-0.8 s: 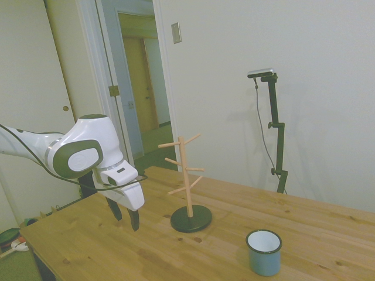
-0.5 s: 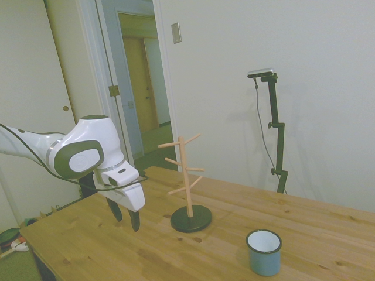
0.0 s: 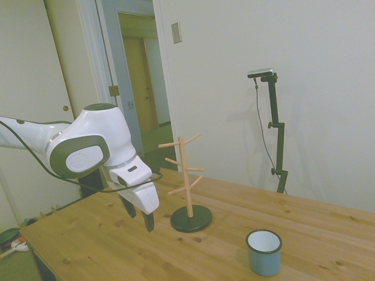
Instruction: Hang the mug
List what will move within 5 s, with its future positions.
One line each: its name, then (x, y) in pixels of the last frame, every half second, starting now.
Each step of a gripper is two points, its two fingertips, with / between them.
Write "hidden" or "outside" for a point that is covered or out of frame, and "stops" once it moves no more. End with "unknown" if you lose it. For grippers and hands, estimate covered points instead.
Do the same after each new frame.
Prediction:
blue enamel mug: (264, 252) (264, 252) (264, 252) (264, 252) (264, 252) (264, 252) (261, 252) (259, 251) (257, 249) (254, 248) (226, 222)
gripper: (151, 228)/(135, 216) (205, 262)/(185, 237) (283, 273)/(253, 240) (305, 270)/(275, 241) (297, 262)/(270, 238) (284, 260)/(259, 238) (278, 269)/(255, 247) (274, 269)/(256, 251) (268, 262)/(258, 253) (263, 258)/(263, 258) (240, 231)/(240, 231)

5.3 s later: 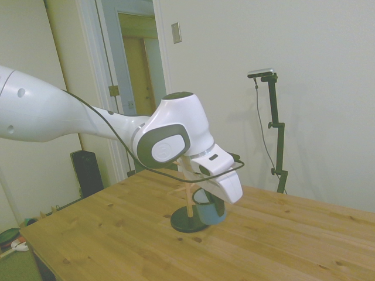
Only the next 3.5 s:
blue enamel mug: (210, 206) (200, 191) (196, 183) (195, 181) (193, 181) (191, 183) (191, 187) (190, 189)
gripper: (221, 213)/(221, 213) (210, 197)/(210, 197) (206, 188)/(206, 188) (204, 184)/(204, 184) (203, 185)/(203, 185) (199, 186)/(199, 186) (198, 189)/(198, 189) (203, 195)/(198, 193)

